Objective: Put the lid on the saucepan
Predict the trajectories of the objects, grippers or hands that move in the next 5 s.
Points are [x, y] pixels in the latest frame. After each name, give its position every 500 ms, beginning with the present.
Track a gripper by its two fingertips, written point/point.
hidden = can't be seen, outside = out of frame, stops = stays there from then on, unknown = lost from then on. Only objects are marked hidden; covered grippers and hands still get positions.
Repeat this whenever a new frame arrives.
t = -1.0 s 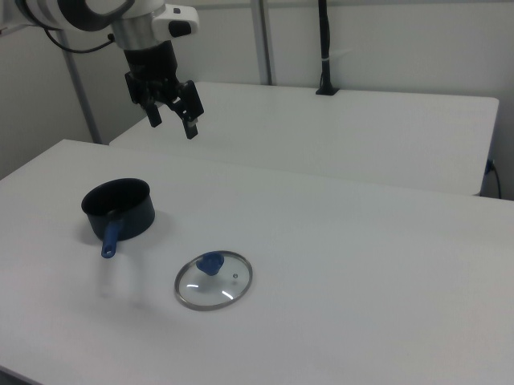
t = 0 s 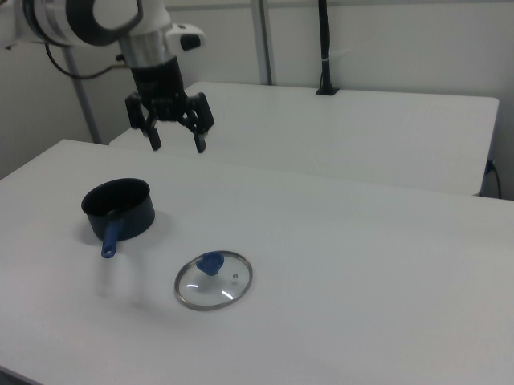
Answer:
glass lid with blue knob: [214, 280] [214, 280] [214, 280] [212, 280] [209, 278] [203, 274] [171, 235] [138, 196] [122, 184] [116, 188] [112, 192]
gripper: [202, 150]/[161, 149] [206, 215]/[174, 208] [221, 245]/[192, 238] [230, 265]/[201, 257] [222, 270]/[196, 262] [217, 270]/[199, 265] [188, 204]/[171, 200] [136, 182]/[125, 175] [121, 176]/[111, 168] [115, 185]/[107, 178] [117, 191]/[108, 183]

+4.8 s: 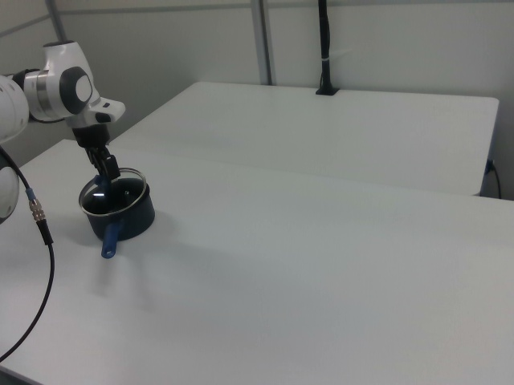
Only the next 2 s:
gripper: [116, 189]/[108, 182] [118, 192]/[108, 184] [123, 188]/[110, 176] [145, 155]/[135, 144] [173, 156]/[151, 144]

